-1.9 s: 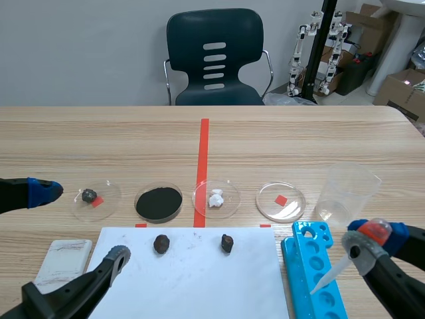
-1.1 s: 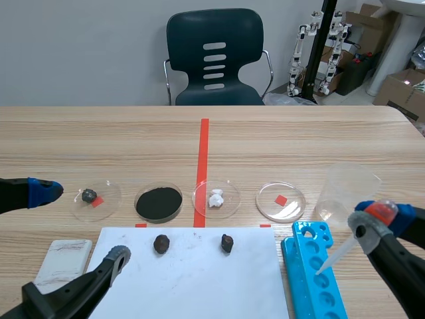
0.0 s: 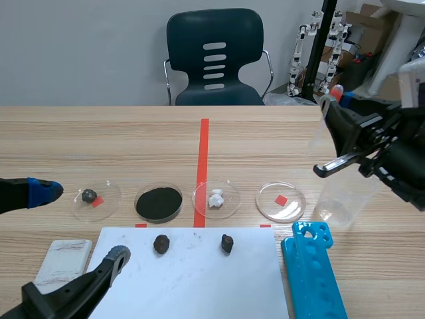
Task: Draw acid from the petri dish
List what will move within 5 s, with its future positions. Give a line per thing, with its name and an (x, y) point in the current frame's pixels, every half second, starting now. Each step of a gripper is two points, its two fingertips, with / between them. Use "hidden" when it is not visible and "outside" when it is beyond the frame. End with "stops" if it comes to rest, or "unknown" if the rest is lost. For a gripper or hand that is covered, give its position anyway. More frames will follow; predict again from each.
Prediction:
clear plastic dropper with red bulb: (324, 117) (300, 149) (296, 153) (292, 160) (290, 163) stops
robot's right gripper: (329, 101)/(332, 100) (302, 133)/(305, 132) (299, 137)/(302, 136) (291, 145)/(294, 144) (290, 147)/(292, 146) (290, 151)/(292, 150) (290, 151)/(292, 150) (289, 151)/(291, 151) stops

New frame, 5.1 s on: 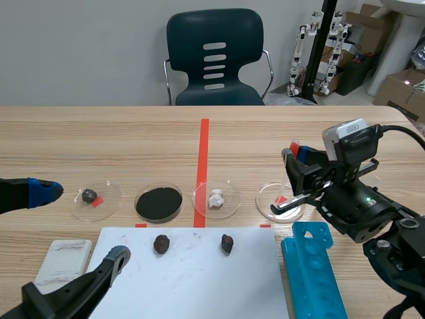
clear plastic dropper with red bulb: (288, 166) (288, 166) (288, 166) (291, 158) (297, 145) (314, 164) (364, 215) (390, 225) stops
robot's right gripper: (287, 153)/(292, 151) (287, 153)/(292, 151) (287, 153)/(292, 151) (287, 153)/(292, 151) (294, 124)/(300, 121) (303, 148)/(310, 143) (373, 218)/(380, 209) (389, 214)/(396, 205) stops

